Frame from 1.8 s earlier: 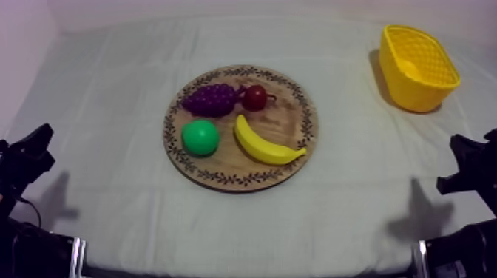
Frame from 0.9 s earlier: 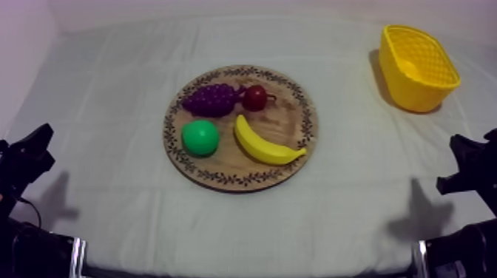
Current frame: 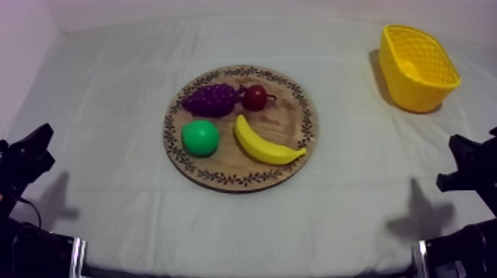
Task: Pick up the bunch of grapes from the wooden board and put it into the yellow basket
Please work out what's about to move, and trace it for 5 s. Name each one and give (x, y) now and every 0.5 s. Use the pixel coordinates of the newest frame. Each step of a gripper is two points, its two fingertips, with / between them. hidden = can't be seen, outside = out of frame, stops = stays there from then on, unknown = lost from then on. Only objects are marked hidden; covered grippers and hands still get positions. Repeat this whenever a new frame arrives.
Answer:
robot's right gripper: (458, 146)/(458, 145) (459, 141)/(459, 140) (461, 102)/(462, 102) (431, 58)/(431, 58) (377, 16)/(378, 16) outside outside outside (224, 30)/(224, 28) (219, 49)/(230, 21) (218, 62)/(232, 24)

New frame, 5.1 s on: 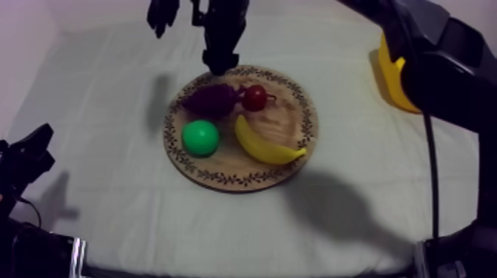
purple bunch of grapes: (212, 100) (212, 100) (210, 101) (211, 87) (221, 51) (252, 0) hidden hidden hidden (426, 49) (419, 70)
robot's right gripper: (219, 69)/(232, 30) (214, 100)/(223, 63) (217, 108)/(226, 74) (218, 106)/(225, 80) (224, 60)/(234, 33) outside outside outside (415, 24)/(440, 21) (416, 53)/(441, 49) (414, 52)/(443, 47)

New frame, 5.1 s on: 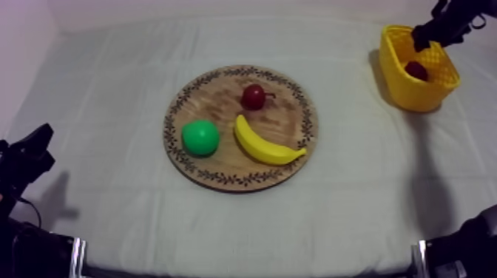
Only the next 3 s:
robot's right gripper: (419, 49)/(449, 44) (446, 41)/(477, 38) (464, 55)/(494, 53) (463, 98)/(496, 92) (457, 138)/(485, 131) (464, 148)/(468, 147) (460, 145)/(461, 145)

